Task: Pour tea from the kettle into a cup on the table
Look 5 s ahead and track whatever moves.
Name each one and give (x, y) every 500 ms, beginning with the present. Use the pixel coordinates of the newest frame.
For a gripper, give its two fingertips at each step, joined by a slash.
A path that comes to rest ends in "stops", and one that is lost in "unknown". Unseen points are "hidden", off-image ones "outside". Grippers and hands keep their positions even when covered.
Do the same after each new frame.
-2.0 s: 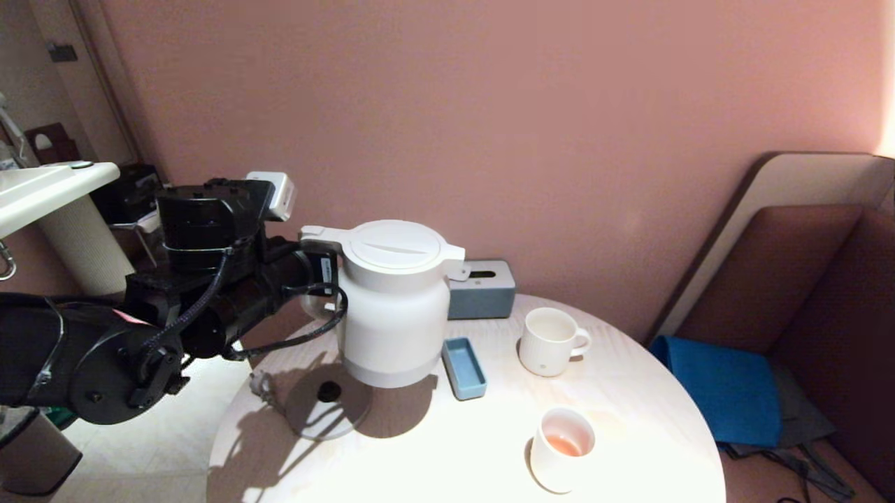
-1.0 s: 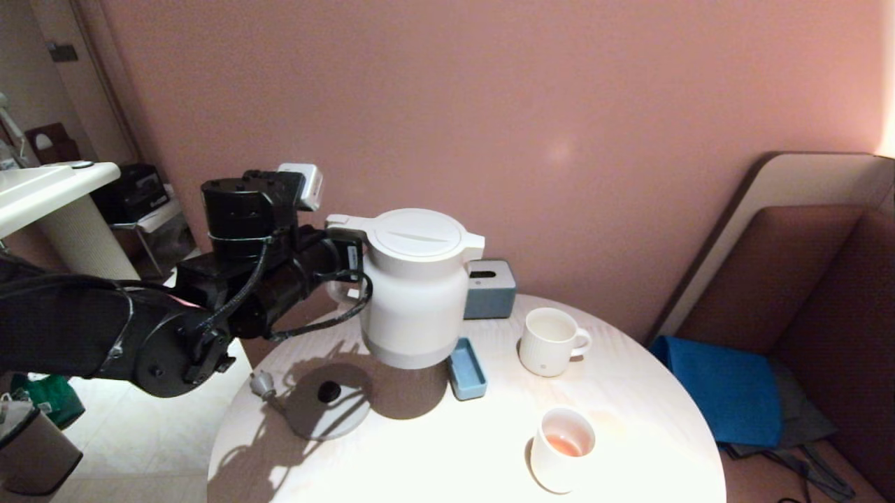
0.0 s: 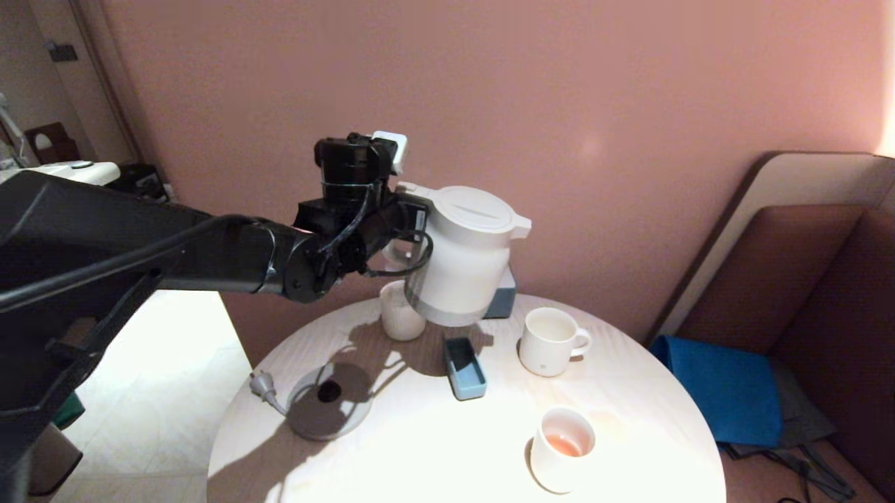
white kettle: (460, 256) (477, 260) (495, 278) (498, 288) (493, 289) (488, 288) (485, 290) (489, 293) (486, 295) stops
robot's left gripper: (402, 189)/(414, 191) (423, 195)/(434, 198) (450, 204)/(461, 209) (455, 212)/(465, 217) (454, 212)/(464, 218) (454, 208)/(464, 215) (457, 209)/(466, 216) (465, 212)/(473, 220) (463, 215)/(471, 223) stops

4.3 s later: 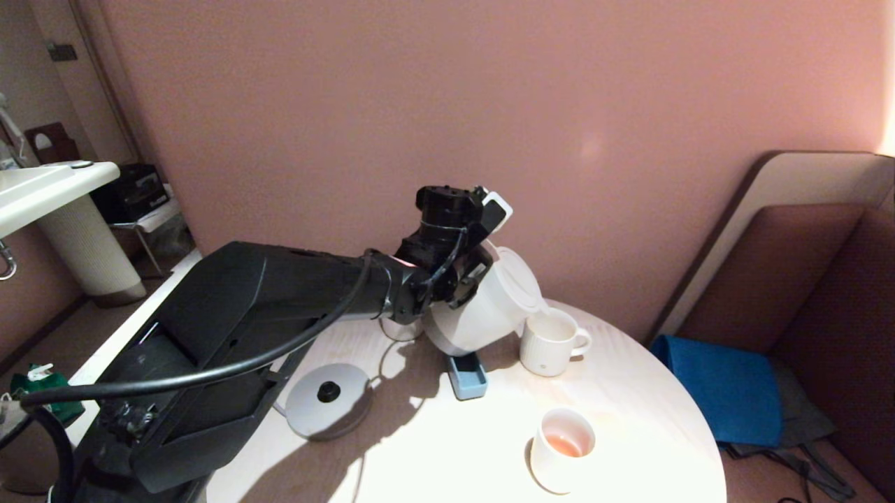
white kettle: (481, 298) (483, 297) (485, 297) (486, 296) (485, 295) (485, 294) (489, 289) (493, 283) (491, 286) (488, 290) (487, 292)

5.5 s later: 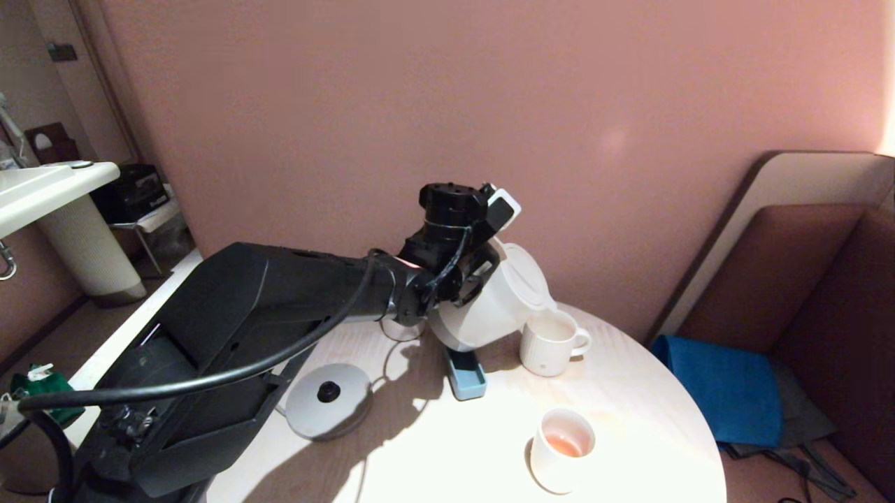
white kettle: (489, 293) (488, 295) (487, 296) (488, 298) (488, 298) (488, 298) (489, 280) (491, 263) (493, 251) (491, 245) (477, 262)
robot's left gripper: (467, 214)/(475, 222) (469, 217)/(477, 225) (469, 219)/(476, 227) (468, 222)/(475, 230) (466, 222)/(474, 229) (466, 221)/(474, 229) (462, 210)/(471, 217) (445, 187)/(455, 193) (443, 177)/(454, 182) (432, 169)/(445, 172) (417, 193)/(430, 196)

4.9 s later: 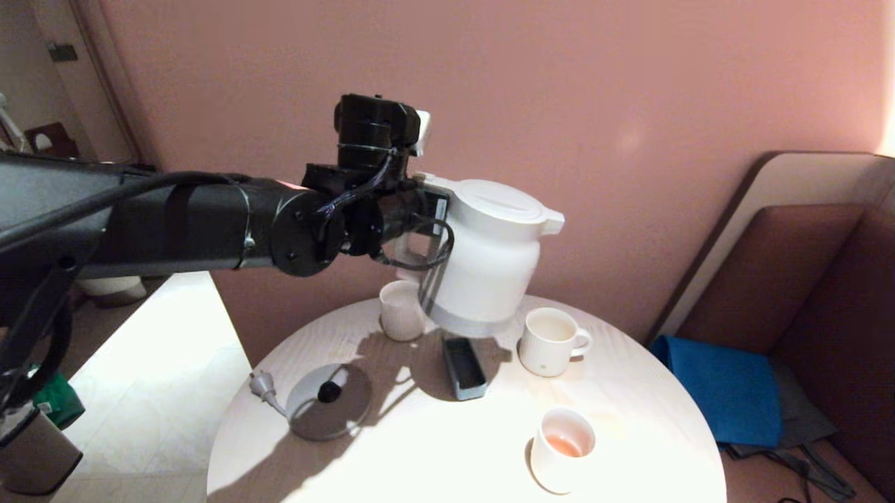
white kettle: (481, 257) (452, 292) (432, 278) (429, 270) (427, 263) (426, 252) (425, 242) (421, 234) (421, 245) stops
robot's left gripper: (419, 185)/(432, 187) (383, 220)/(396, 221) (360, 209)/(373, 210) (356, 194)/(370, 195) (355, 185)/(369, 187) (353, 179)/(367, 180) (349, 166)/(363, 167) (340, 156)/(354, 156) (346, 173)/(360, 173) stops
robot's right gripper: outside outside outside (701, 355)/(703, 355) (628, 402)/(629, 401) (624, 372)/(625, 372) (616, 370)/(618, 370) (614, 363)/(616, 363) (612, 355)/(614, 355) (595, 357)/(626, 352) (589, 347)/(635, 341)

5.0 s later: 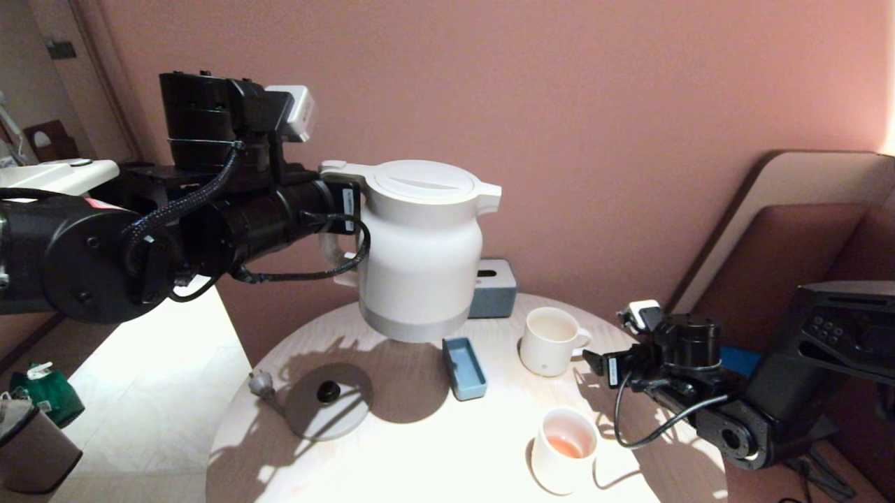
white kettle: (417, 249) (413, 245) (410, 241) (407, 239) (404, 239) (401, 238) (400, 237) (399, 236) (404, 247) (404, 254) (403, 260)
white mug with small logo: (551, 342) (551, 342) (551, 342) (551, 342) (551, 342) (551, 342) (557, 342) (563, 343) (559, 355) (548, 361) (539, 365)
robot's left gripper: (343, 177)/(357, 178) (338, 172)/(353, 172) (332, 166)/(347, 166) (328, 164)/(342, 164) (325, 163)/(339, 164) (322, 162)/(337, 162) (321, 162)/(336, 162) (320, 161)/(335, 161) (327, 173)/(341, 174) (328, 178)/(342, 179) (328, 185)/(342, 186)
robot's right gripper: (589, 347)/(635, 341) (587, 350)/(639, 343) (587, 347)/(641, 341) (581, 339)/(635, 334) (579, 336)/(632, 329) (579, 335)/(627, 328) (597, 329)/(605, 327) (597, 328)/(599, 328) (593, 337)/(595, 337) (582, 341)/(584, 341) (574, 343)/(577, 342)

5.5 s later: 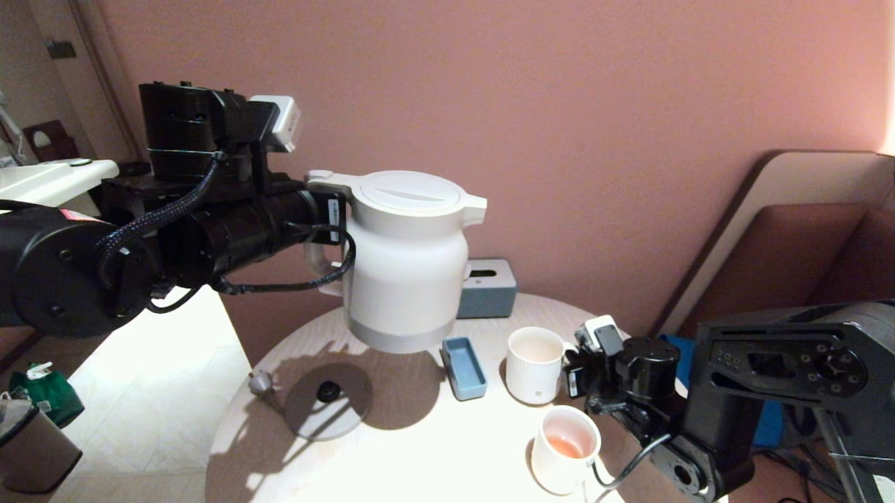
white kettle: (403, 260) (402, 261) (401, 261) (400, 262) (400, 263) (400, 260) (399, 259) (397, 261) (400, 270) (398, 280) (394, 288)
robot's left gripper: (328, 186)/(342, 187) (327, 187)/(342, 188) (327, 186)/(341, 187) (326, 186)/(341, 187) (326, 187)/(340, 188) (325, 184)/(340, 185) (324, 183)/(339, 184) (322, 183)/(337, 184) (326, 190)/(340, 191) (321, 196)/(336, 198) (319, 207)/(333, 209)
robot's right gripper: (570, 344)/(572, 343) (566, 343)/(569, 343) (566, 345)/(568, 344) (564, 346)/(567, 345) (564, 346)/(567, 346) (551, 348)/(580, 339) (554, 362)/(598, 348) (618, 345)/(672, 336) (672, 337)/(741, 328) (778, 381)/(825, 375) outside

